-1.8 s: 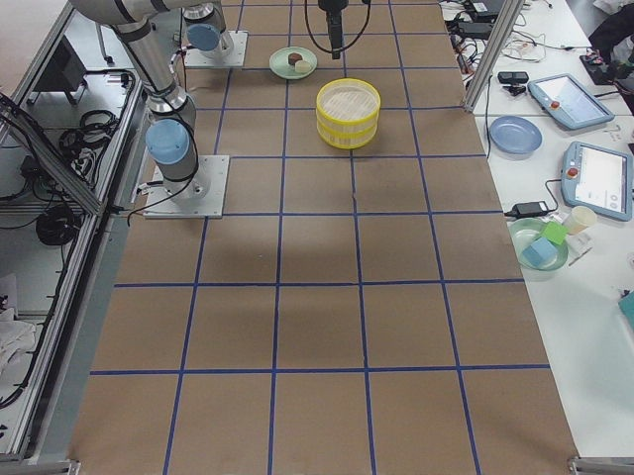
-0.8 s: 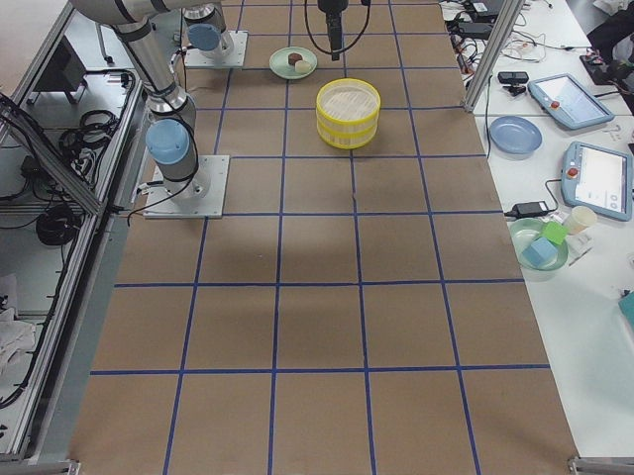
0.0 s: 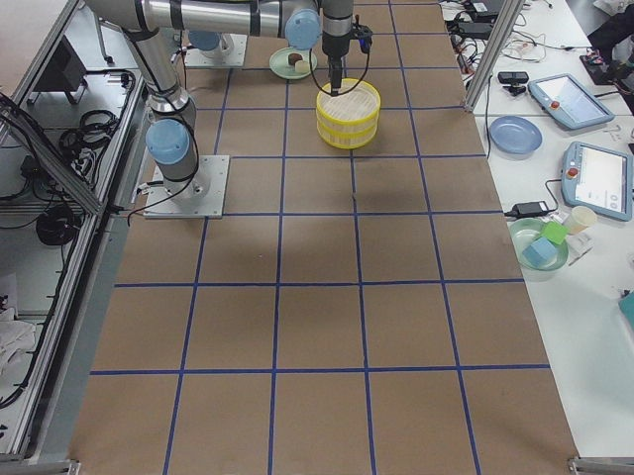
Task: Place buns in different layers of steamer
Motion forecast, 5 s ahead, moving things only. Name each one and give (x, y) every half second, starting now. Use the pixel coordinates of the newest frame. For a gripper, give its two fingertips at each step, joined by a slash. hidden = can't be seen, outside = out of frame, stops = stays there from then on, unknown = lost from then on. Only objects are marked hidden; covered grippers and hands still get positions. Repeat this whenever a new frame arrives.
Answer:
yellow upper steamer layer: (348, 106) (348, 106) (347, 106) (346, 106) (345, 107) (345, 109) (348, 116) (351, 124) (354, 134) (353, 139) (352, 143)
white bun: (302, 66) hidden hidden hidden hidden hidden hidden hidden (321, 47) hidden hidden
robot's left gripper: outside outside outside/(312, 11) (302, 20)/(303, 33) (300, 38)/(301, 50) (305, 52)/(305, 63) (307, 60)/(307, 71) (306, 66)/(306, 68) (322, 49)/(322, 50) (343, 44)/(343, 45) (358, 66)/(359, 66)
robot's right gripper: (332, 79)/(335, 96) (340, 109)/(342, 126) (343, 120)/(344, 131) (344, 126)/(344, 127) (344, 128)/(344, 130) (340, 127)/(340, 129) (351, 125)/(351, 127) (355, 137)/(355, 139) (355, 156)/(355, 158) (354, 164)/(354, 166) (354, 165)/(354, 167)

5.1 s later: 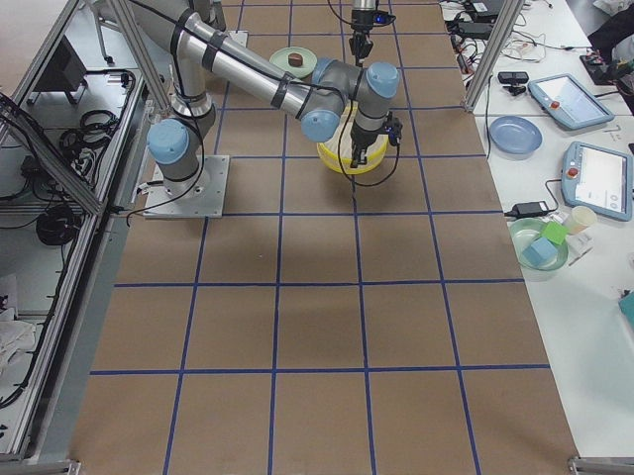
yellow upper steamer layer: (352, 143) (352, 143) (350, 139) (348, 132) (346, 124) (345, 117) (345, 110) stops
robot's left gripper: (358, 71)/(359, 71) (359, 90)/(360, 91) (356, 84)/(366, 87) (356, 60)/(364, 68) (342, 29)/(343, 40) (317, 31)/(313, 42) (304, 40)/(300, 50) (300, 47)/(296, 57) (298, 52)/(294, 62) (296, 57)/(294, 64) (309, 52)/(309, 55)
robot's right gripper: (354, 165)/(354, 167) (353, 165)/(353, 167) (353, 165)/(353, 167) (349, 160)/(349, 162) (345, 141)/(345, 143) (340, 124)/(339, 126) (340, 123)/(340, 124) (341, 124)/(340, 125) (340, 125)/(340, 127) (340, 126)/(340, 128) (339, 121)/(338, 130)

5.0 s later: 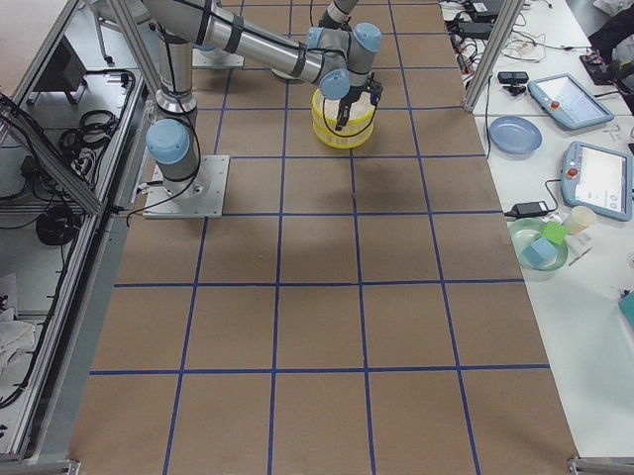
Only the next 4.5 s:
brown bun: hidden hidden hidden (355, 50) (353, 67) (351, 87) (348, 95) stops
robot's left gripper: (308, 53)/(307, 56) (329, 36)/(330, 38) (350, 32)/(351, 33) (356, 50)/(357, 50) (351, 70)/(352, 70) (347, 74)/(354, 77) (350, 63)/(360, 66) (360, 18)/(363, 28) outside outside
robot's right gripper: (339, 122)/(338, 130) (346, 105)/(346, 122) (342, 68)/(341, 86) (345, 37)/(343, 56) (339, 42)/(337, 61) (342, 42)/(340, 61) (351, 42)/(349, 61) stops

